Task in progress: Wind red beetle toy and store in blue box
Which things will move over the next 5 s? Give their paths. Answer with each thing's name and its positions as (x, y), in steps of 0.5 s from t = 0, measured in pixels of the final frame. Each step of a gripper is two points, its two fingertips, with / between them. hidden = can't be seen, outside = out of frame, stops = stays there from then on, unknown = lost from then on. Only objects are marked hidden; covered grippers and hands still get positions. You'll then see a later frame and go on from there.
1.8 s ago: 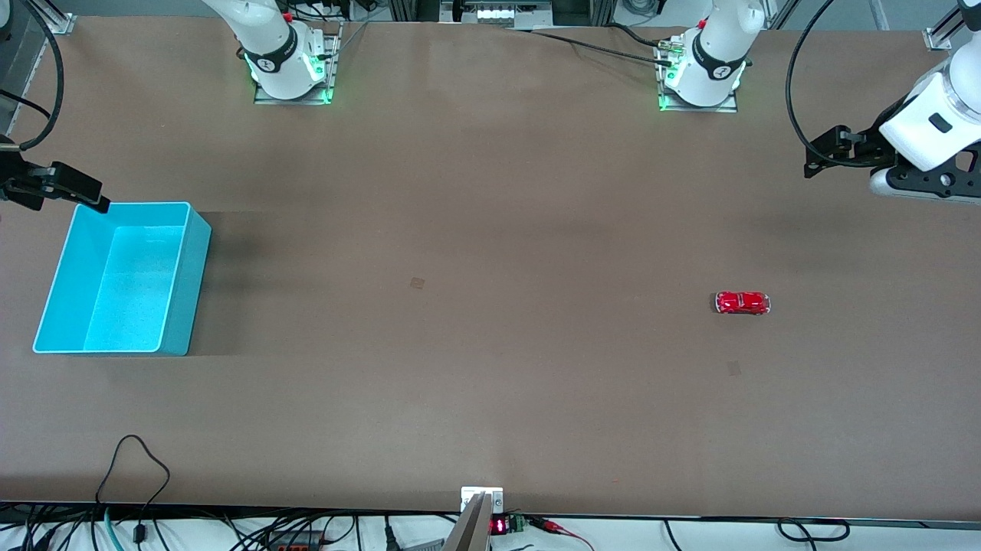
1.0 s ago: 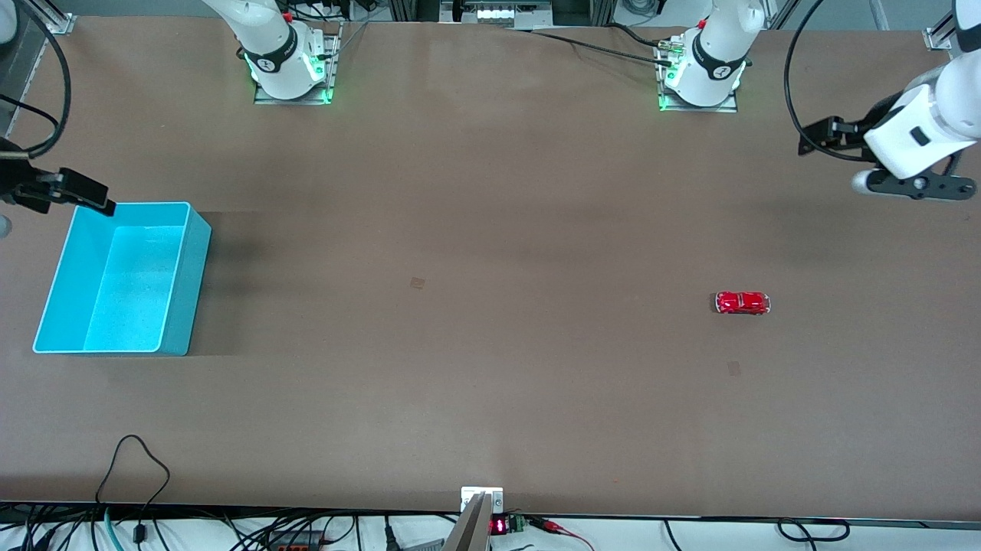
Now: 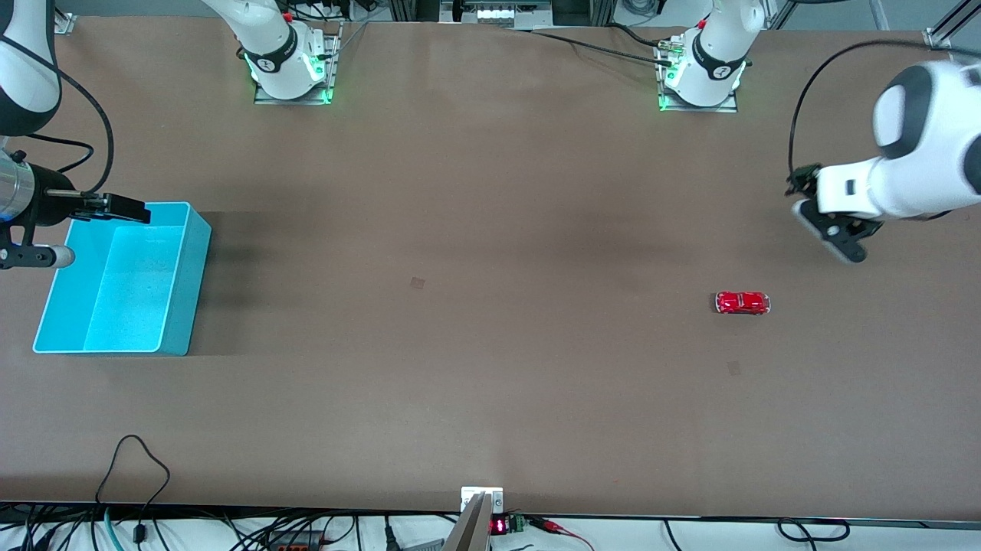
red beetle toy car: (742, 303) (742, 303) (742, 303) (742, 303) (744, 304) (777, 305) (800, 304) (803, 303) (736, 303) (595, 303) (394, 302)
robot's left gripper: (793, 188)/(828, 221) (766, 247)/(787, 286) (749, 276)/(760, 314) (747, 293)/(752, 313) (747, 295)/(751, 311) (780, 294)/(785, 310) (810, 293)/(815, 309) (809, 286)/(815, 311) (823, 268)/(830, 308) (832, 244)/(849, 286) (856, 209)/(883, 252)

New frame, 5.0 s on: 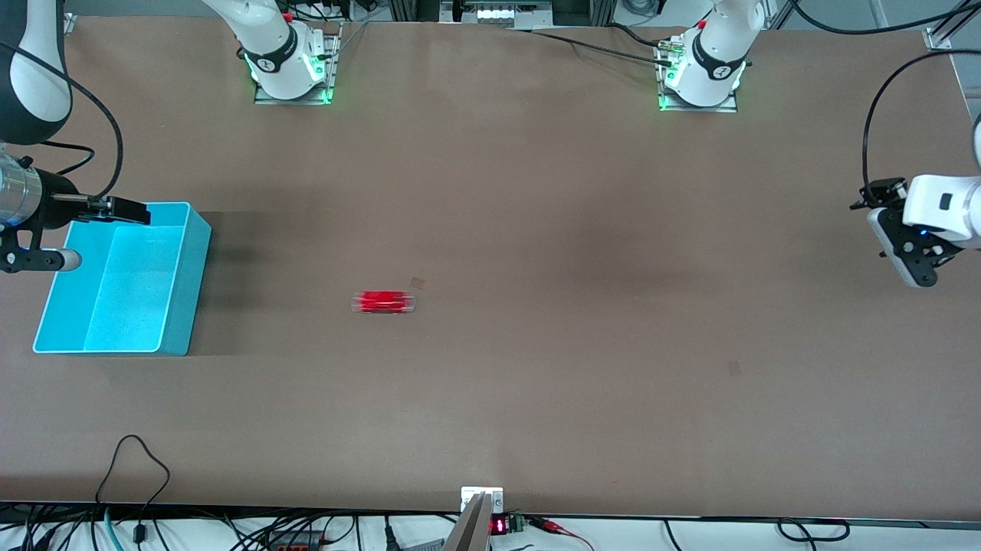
red beetle toy car: (383, 302) (274, 299) (228, 298) stops
robot's left gripper: (856, 207)/(884, 249) (844, 188)/(883, 226) (838, 190)/(880, 227) (826, 198)/(879, 223) (818, 218)/(878, 224) (824, 195)/(885, 200) (821, 194)/(882, 199) (814, 190)/(875, 196) stops
robot's right gripper: (90, 216)/(145, 218) (90, 216)/(145, 218) (90, 216)/(145, 218) (108, 219)/(162, 219) (148, 264)/(191, 238) (180, 292)/(202, 250) (217, 302)/(225, 261) (232, 313)/(237, 274) (229, 314)/(234, 276) (225, 315)/(231, 277) (229, 309)/(233, 287)

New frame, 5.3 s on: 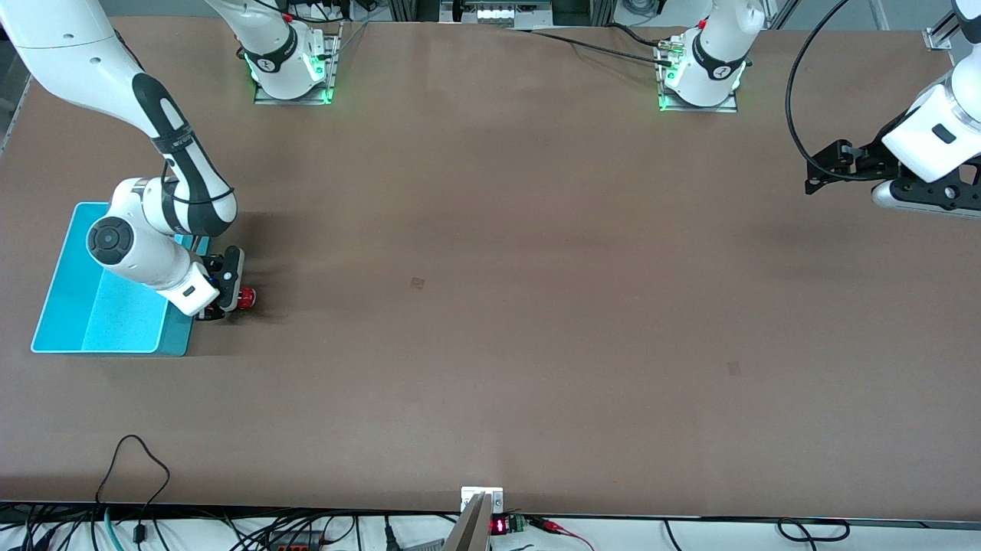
red beetle toy car: (228, 297) (205, 297) (181, 297) (138, 279) (112, 259) (131, 263) (140, 266) stops
robot's right gripper: (229, 308)/(233, 289) (236, 316)/(240, 297) (211, 314)/(224, 294) (111, 292)/(136, 280) (106, 252)/(130, 252) (122, 268)/(143, 269) (131, 268)/(151, 271) (120, 270)/(154, 274) (49, 263)/(100, 263) (33, 233)/(93, 228) (22, 191)/(84, 187)

